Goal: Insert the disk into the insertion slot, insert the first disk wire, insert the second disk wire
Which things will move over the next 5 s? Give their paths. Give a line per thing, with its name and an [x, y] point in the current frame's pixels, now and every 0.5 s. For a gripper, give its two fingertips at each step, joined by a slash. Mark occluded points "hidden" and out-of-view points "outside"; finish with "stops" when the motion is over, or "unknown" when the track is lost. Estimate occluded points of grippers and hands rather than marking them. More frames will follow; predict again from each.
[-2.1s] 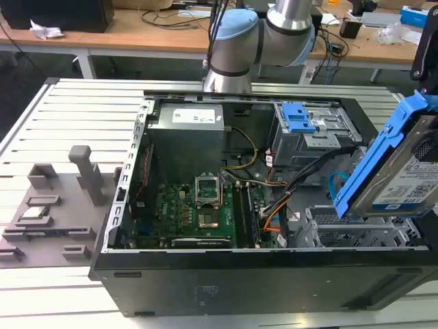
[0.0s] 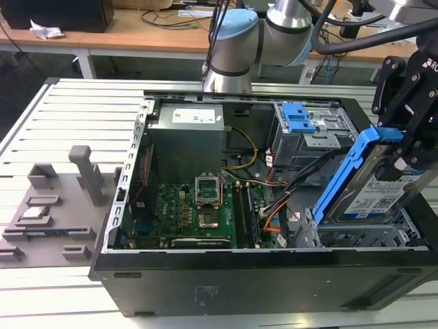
hard disk in blue caddy: [375, 178] [373, 178] [372, 178] [362, 189] [351, 204] [341, 226] [337, 235] stops
black robot gripper: [385, 177]/[380, 167] [383, 177]/[378, 167] [382, 177]/[377, 167] [372, 187]/[368, 177] [363, 198]/[358, 187] [361, 203]/[351, 187] [358, 201]/[349, 188] [355, 195]/[350, 189] [355, 195]/[350, 189] [370, 193]/[365, 187] [373, 189]/[368, 183]

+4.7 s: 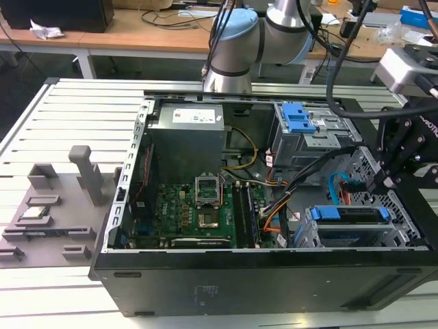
red, orange and black power cable: [346, 194] [346, 194] [346, 194] [346, 194] [346, 194] [346, 194] [346, 194] [350, 200] [351, 201] stops
black robot gripper: [376, 193]/[371, 186] [370, 187]/[365, 180] [367, 185]/[361, 177] [368, 188]/[359, 176] [365, 192]/[357, 182] [363, 194]/[357, 186] [363, 194]/[359, 188] [367, 205]/[362, 199] [367, 207]/[363, 202] stops

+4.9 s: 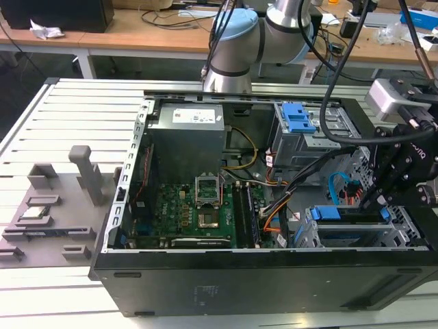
black robot gripper: [369, 209]/[364, 204] [368, 210]/[364, 204] [368, 211]/[363, 205] [368, 212]/[363, 206] [370, 205]/[365, 200] [373, 197]/[368, 191] [376, 189]/[370, 183] [379, 188]/[371, 177] [381, 189]/[372, 172] [374, 191]/[365, 176] [366, 192]/[359, 180]

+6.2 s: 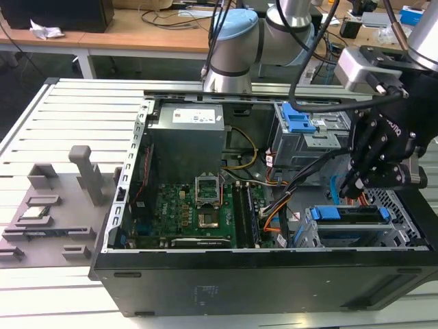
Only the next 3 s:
black robot gripper: [348, 196]/[344, 191] [350, 202]/[346, 196] [351, 207]/[347, 202] [352, 208]/[347, 202] [353, 208]/[347, 200] stops

